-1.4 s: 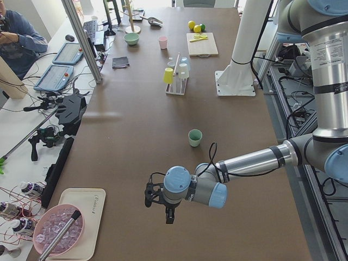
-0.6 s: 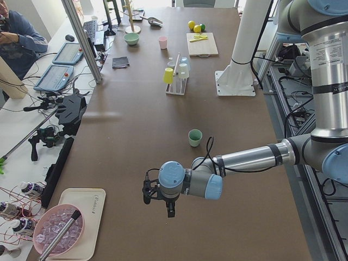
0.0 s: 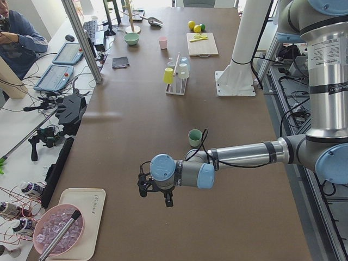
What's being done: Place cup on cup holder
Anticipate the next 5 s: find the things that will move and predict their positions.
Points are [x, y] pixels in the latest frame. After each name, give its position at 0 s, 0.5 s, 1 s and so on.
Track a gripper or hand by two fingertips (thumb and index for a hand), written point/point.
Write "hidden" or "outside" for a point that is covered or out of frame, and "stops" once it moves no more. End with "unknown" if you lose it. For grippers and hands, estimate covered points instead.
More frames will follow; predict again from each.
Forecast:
robot's left gripper: [169, 201]/[167, 181] [169, 200]/[166, 180] [168, 198]/[165, 179] [164, 195]/[163, 176] [158, 189]/[158, 170] [150, 175]/[153, 157] [147, 153]/[152, 139] [147, 139]/[151, 127] [150, 144]/[156, 133] [150, 143]/[158, 133] [145, 140]/[154, 130]
robot's right gripper: [174, 3]/outside [174, 3]/outside [173, 3]/outside [169, 2]/outside [159, 12]/[159, 7] [158, 26]/[157, 21] [155, 36]/[155, 31] [152, 40]/[150, 35] [150, 42]/[149, 37] [154, 45]/[153, 40] [159, 45]/[157, 40]

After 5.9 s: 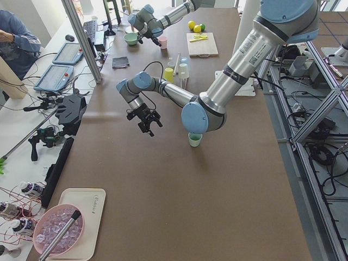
pink cup: [163, 42] [163, 42] [163, 42] [163, 42] [163, 42] [163, 42] [163, 42] [163, 42] [161, 39] [160, 37] [159, 33]
human hand on the right: [1, 31]/[0, 34] [1, 31]/[0, 34] [1, 31]/[0, 34] [1, 31]/[0, 34] [1, 31]/[0, 34] [1, 31]/[0, 34] [1, 31]/[0, 34] [1, 31]/[0, 34] [1, 31]/[0, 35] [2, 32]/[2, 35] [24, 35]/[26, 36]
robot's left gripper: [154, 136]/[162, 127] [159, 135]/[167, 127] [161, 137]/[170, 128] [163, 137]/[172, 129] [166, 134]/[176, 126] [170, 133]/[180, 125] [172, 134]/[182, 125] [176, 137]/[185, 127] [178, 137]/[187, 127] [181, 140]/[190, 130] [183, 141]/[192, 131]
robot's right gripper: [161, 46]/[158, 41] [162, 47]/[158, 42] [163, 48]/[159, 43] [164, 48]/[160, 43] [164, 48]/[160, 43] [163, 49]/[160, 44] [164, 49]/[160, 43] [165, 48]/[161, 43] [165, 47]/[162, 43] [161, 42]/[158, 39] [157, 37]/[155, 34]

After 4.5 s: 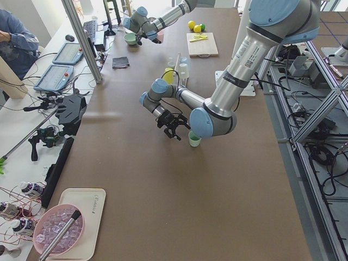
green cup: [195, 138] [196, 138] [196, 138] [196, 139] [197, 139] [197, 139] [198, 139] [199, 139] [199, 139] [190, 137] [173, 132]
pink cup: [160, 37] [159, 33] [158, 30] [157, 26] [157, 24] [157, 22] stops
human hand on the right: [1, 32]/[0, 35] [22, 35]/[24, 36] [43, 38]/[48, 37] [65, 41]/[71, 37] stops
robot's left gripper: [181, 140]/[190, 130] [183, 141]/[192, 131] [186, 143]/[195, 133] [188, 143]/[197, 133] [190, 143]/[199, 133] [193, 144]/[201, 134] [195, 145]/[203, 135] [197, 144]/[204, 136] [198, 143]/[205, 135] [186, 143]/[193, 136] [168, 143]/[176, 138]
robot's right gripper: [161, 43]/[159, 39] [157, 38]/[155, 34] [155, 35]/[152, 31] [156, 34]/[153, 30] [156, 29]/[153, 26] [155, 28]/[152, 24] stops

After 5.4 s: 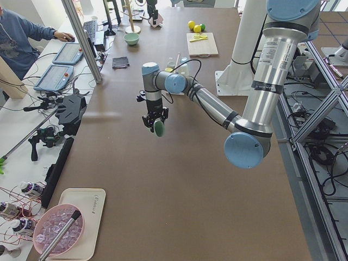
green cup: [158, 127] [148, 109] [145, 91] [145, 74] [154, 65] [169, 59] [173, 59] [177, 59] [178, 61] [179, 63] [181, 64]
human hand on the right: [67, 41]/[73, 39] [67, 41]/[73, 39] [63, 38]/[69, 35] [50, 35]/[54, 32] [16, 33]/[13, 35] [2, 31]/[0, 33] stops
robot's left gripper: [153, 132]/[162, 127] [141, 113]/[151, 110] [139, 94]/[149, 92] [139, 77]/[150, 76] [150, 70]/[160, 70] [164, 64]/[174, 63] [171, 61]/[181, 60] [171, 64]/[180, 60] [172, 66]/[181, 63] [174, 68]/[182, 65] [181, 68]/[189, 65]
robot's right gripper: [154, 25]/[151, 22] [154, 25]/[151, 22] [153, 25]/[150, 22] [153, 25]/[150, 22] [153, 24]/[150, 21] [152, 25]/[149, 22] [151, 28]/[148, 25] [150, 28]/[146, 25] [149, 26]/[145, 23] stops

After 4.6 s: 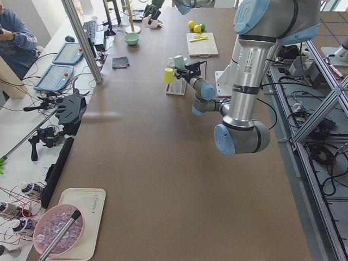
green cup: [179, 64] [181, 64] [182, 65] [183, 66] [182, 66] [182, 67] [182, 67] [182, 67] [183, 72] [184, 77] [184, 78]
pink cup: [150, 22] [150, 22] [151, 21] [153, 25] [156, 34] [160, 40] [165, 44] [169, 48] [166, 50] [164, 52] [166, 54]
robot's right gripper: [148, 25]/[143, 22] [147, 25]/[143, 22] [148, 22]/[143, 19] [149, 25]/[144, 22] [154, 35]/[149, 33] [160, 40]/[154, 40] [172, 48]/[165, 49] [171, 48]/[164, 49] [165, 48]/[158, 48] [164, 52]/[157, 51] [166, 53]/[159, 53]

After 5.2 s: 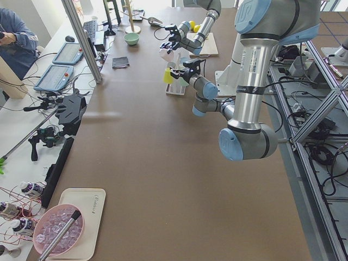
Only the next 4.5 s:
pink cup: [167, 54] [168, 55] [169, 55] [170, 56] [171, 61] stops
human hand on the right: [3, 33]/[0, 38] [3, 33]/[0, 37] [3, 33]/[0, 37] [3, 33]/[0, 37] [3, 33]/[0, 37] [2, 32]/[0, 36] [8, 32]/[6, 35] [22, 33]/[19, 36] [34, 36]/[30, 40] [39, 40]/[36, 44]
robot's left gripper: [170, 68]/[182, 64] [158, 80]/[169, 77] [148, 93]/[157, 89] [145, 105]/[153, 97] [138, 116]/[147, 107] [134, 126]/[140, 113] [137, 141]/[137, 125] [144, 158]/[143, 140] [148, 169]/[146, 151] [154, 180]/[152, 161]
robot's right gripper: [167, 54]/[160, 54] [169, 55]/[163, 55] [170, 55]/[163, 55] [171, 54]/[164, 54] [171, 52]/[161, 52] [156, 47]/[147, 45] [142, 45]/[136, 41] [141, 43]/[139, 36] [149, 37]/[149, 30] [156, 28]/[157, 21]

